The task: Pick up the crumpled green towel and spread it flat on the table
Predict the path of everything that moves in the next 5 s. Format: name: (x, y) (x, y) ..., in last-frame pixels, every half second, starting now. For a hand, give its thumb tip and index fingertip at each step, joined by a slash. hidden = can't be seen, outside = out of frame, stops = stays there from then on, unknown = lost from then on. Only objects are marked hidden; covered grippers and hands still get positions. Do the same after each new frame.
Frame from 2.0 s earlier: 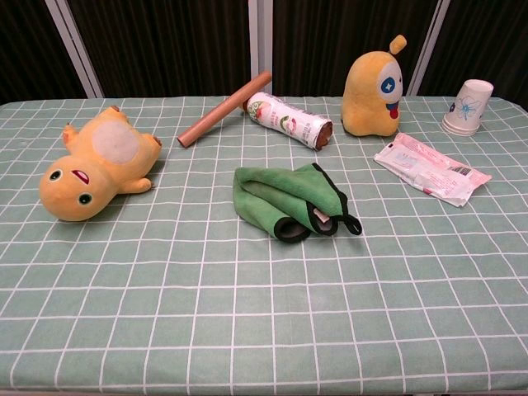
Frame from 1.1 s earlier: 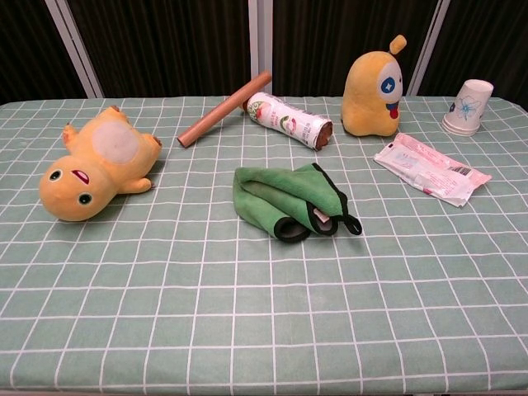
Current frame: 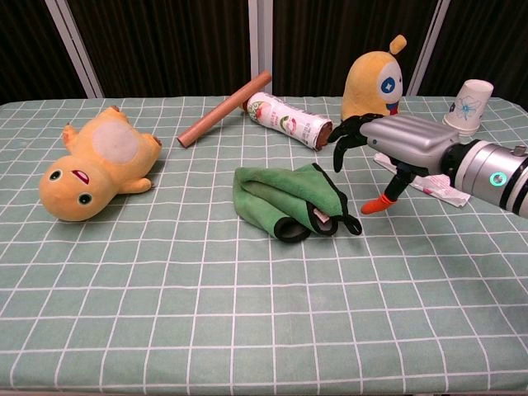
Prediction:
green towel with black trim: (290, 200) (287, 200) (282, 196) (284, 194) (297, 165) (329, 106) (278, 106) (238, 114) (208, 105) (197, 105) (200, 104)
left robot hand: outside outside outside outside outside (57, 139)/(51, 99) (121, 129)/(111, 106) (157, 123)/(149, 118) (174, 135)/(163, 123) (177, 162)/(166, 143) (161, 172)/(157, 153)
right robot hand: (363, 210)/(337, 170) (331, 215)/(306, 177) (314, 196)/(293, 176) (304, 175)/(290, 159) (314, 107)/(298, 94) (345, 0)/(328, 0) (276, 10)/(264, 0) (210, 13)/(196, 3) (192, 3)/(179, 1) (184, 1)/(172, 0) (196, 2)/(183, 0)

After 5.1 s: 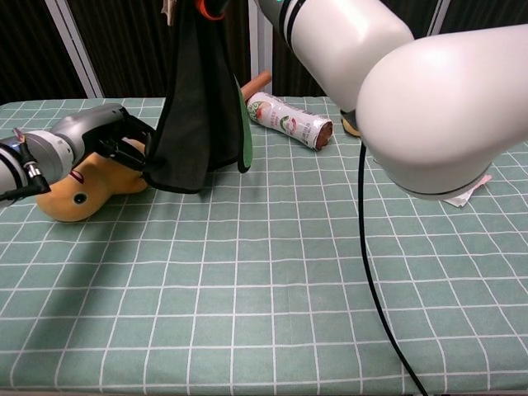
green towel with black trim: (200, 103) (215, 90) (233, 77) (234, 69) (234, 116) (247, 166) (263, 205) (279, 242) (288, 255) stops
left robot hand: (157, 173)/(155, 154) (139, 143)/(139, 129) (111, 85)/(112, 73) (102, 46)/(97, 35) (106, 116)/(99, 106) (123, 182)/(108, 175) (137, 227)/(113, 224) (140, 247)/(120, 239) (131, 234)/(141, 202) (111, 196)/(119, 164) (95, 181)/(99, 150)
right robot hand: (199, 2)/(186, 0) (252, 0)/(235, 0) (301, 0)/(283, 0) (318, 10)/(299, 6) (322, 58)/(304, 38) (354, 132)/(331, 115) (383, 185)/(358, 173) (394, 245)/(364, 221) (401, 270)/(358, 206) (398, 182)/(384, 164) (343, 174)/(352, 182)

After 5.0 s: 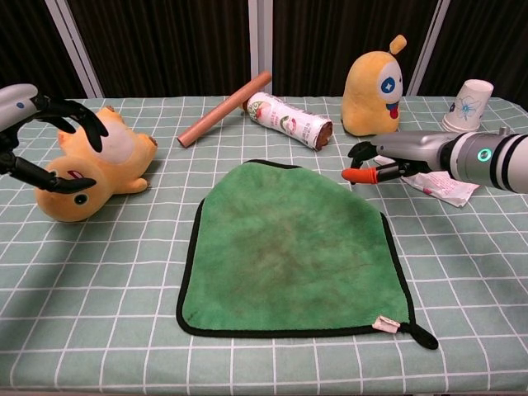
left robot hand: (95, 181)/(99, 150) (96, 179)/(100, 149) (94, 176)/(97, 146) (92, 176)/(95, 146) (94, 179)/(97, 148) (91, 182)/(95, 151) (90, 181)/(93, 151) (89, 180)/(92, 150) (88, 180)/(92, 150) (85, 179)/(87, 148) (71, 171)/(73, 140)
right robot hand: (343, 174)/(352, 182) (319, 183)/(330, 184) (292, 197)/(300, 193) (275, 210)/(283, 199) (279, 229)/(287, 202) (285, 256)/(264, 221) (271, 263)/(254, 225) (272, 261)/(261, 230) (273, 251)/(270, 235) (273, 236)/(274, 225) (351, 172)/(354, 161)

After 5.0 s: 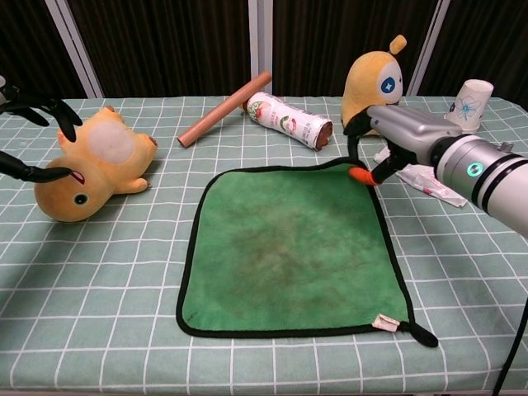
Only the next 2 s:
green towel with black trim: (294, 252) (309, 252) stops
left robot hand: (71, 171)/(73, 140) (71, 172)/(73, 141) (50, 149)/(50, 117) outside outside
right robot hand: (351, 172)/(354, 161) (377, 181)/(370, 166) (399, 172)/(395, 100) (489, 143)/(483, 73) outside

